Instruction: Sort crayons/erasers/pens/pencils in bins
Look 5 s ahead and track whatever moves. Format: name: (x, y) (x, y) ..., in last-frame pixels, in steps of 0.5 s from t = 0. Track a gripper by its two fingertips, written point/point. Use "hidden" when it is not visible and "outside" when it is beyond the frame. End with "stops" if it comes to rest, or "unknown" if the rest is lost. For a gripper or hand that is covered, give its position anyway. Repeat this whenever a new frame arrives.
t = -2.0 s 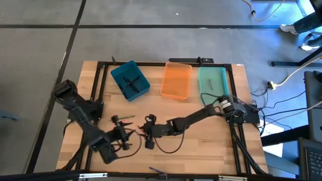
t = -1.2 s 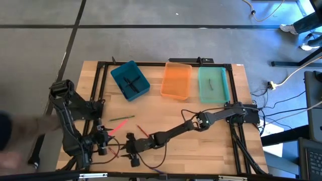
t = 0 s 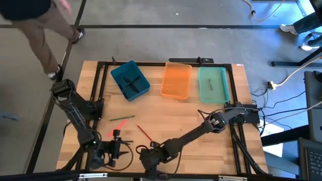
blue crayon: hidden hidden hidden hidden hidden hidden hidden hidden hidden (142, 126) (125, 110)
robot's left gripper: (130, 145)/(129, 152) (131, 143)/(130, 149) (131, 143)/(130, 150) (130, 143)/(130, 150) (130, 143)/(130, 150) (130, 144)/(129, 150) (129, 144)/(129, 151) (129, 144)/(128, 151) (129, 143)/(128, 149) (132, 137)/(133, 143) (132, 137)/(132, 144)
robot's right gripper: (145, 167)/(146, 161) (149, 171)/(150, 165) (151, 171)/(152, 165) (154, 160)/(155, 156) (156, 157)/(155, 153) (166, 163)/(162, 162) (167, 163)/(163, 162) (167, 162)/(164, 160) (172, 151)/(171, 151) (170, 140)/(170, 140) (165, 132)/(165, 131)

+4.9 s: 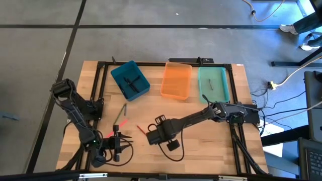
robot's left gripper: (132, 138)/(132, 144) (128, 127)/(129, 133) (121, 114)/(123, 120) (118, 95)/(121, 101) (118, 93)/(121, 98) (117, 90)/(121, 95) (117, 89)/(121, 94) stops
robot's right gripper: (166, 133)/(166, 133) (148, 117)/(148, 117) (137, 108)/(137, 108) (130, 104)/(130, 104) (124, 107)/(123, 105) (124, 110)/(122, 105) (124, 116)/(122, 112) (119, 112)/(117, 109) (122, 114)/(120, 112) stops

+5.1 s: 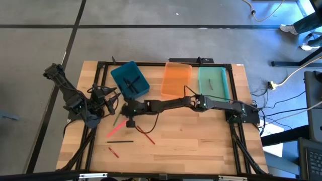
blue crayon: hidden hidden hidden hidden hidden hidden (147, 116) hidden hidden (164, 105) (164, 110)
robot's right gripper: (120, 112)/(120, 112) (120, 111)/(120, 111) (124, 112)/(124, 112) (129, 116)/(129, 114) (142, 118)/(139, 115) (147, 116)/(144, 114) (147, 114)/(147, 114) (157, 112)/(156, 112) (162, 107)/(162, 107) (166, 104)/(166, 103) (166, 107)/(165, 107)

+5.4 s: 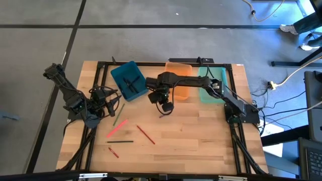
blue crayon: (165, 115) (167, 119) (168, 121) (168, 121) (168, 121) (168, 119) hidden hidden hidden hidden hidden
robot's right gripper: (160, 105)/(160, 105) (163, 105)/(163, 104) (169, 113)/(169, 112) (169, 121)/(167, 117) (170, 123)/(169, 121) (169, 120)/(169, 119) (173, 112)/(173, 111) (192, 94)/(192, 93) (212, 82)/(213, 82) (210, 82)/(211, 81) (204, 79)/(205, 78)

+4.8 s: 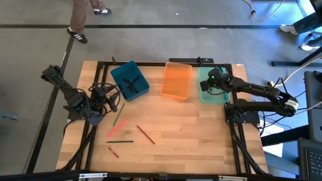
robot's left gripper: (117, 85)/(121, 90) (117, 86)/(121, 90) (118, 87)/(121, 91) (118, 87)/(121, 91) (118, 87)/(121, 91) (118, 88)/(122, 93) (118, 87)/(122, 92) (118, 88)/(122, 93) (123, 98)/(126, 103) (127, 112)/(129, 117) (125, 120)/(128, 125)
robot's right gripper: (208, 80)/(209, 80) (197, 77)/(198, 76) (178, 84)/(178, 82) (167, 91)/(167, 89) (155, 95)/(155, 94) (147, 95)/(147, 94) (142, 98)/(142, 97) (140, 100)/(140, 98) (139, 117)/(139, 115) (126, 142)/(126, 140) (121, 154)/(120, 151)

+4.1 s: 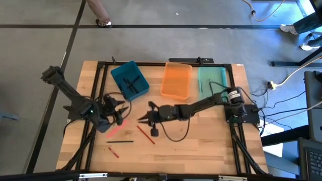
robot's left gripper: (125, 101)/(128, 106) (126, 114)/(129, 119) (125, 120)/(128, 125) (122, 115)/(125, 119) (120, 110)/(124, 115) (120, 109)/(122, 114) (118, 129)/(119, 135) (118, 149)/(117, 155) (116, 152)/(114, 157) (116, 152)/(116, 153) (125, 143)/(125, 143)
robot's right gripper: (138, 122)/(138, 120) (124, 145)/(124, 144) (121, 154)/(120, 150) (117, 150)/(116, 143) (118, 149)/(117, 143) (118, 150)/(117, 143) (118, 148)/(117, 140) (129, 151)/(127, 146) (125, 157)/(123, 151) (126, 153)/(125, 147) (127, 151)/(127, 145)

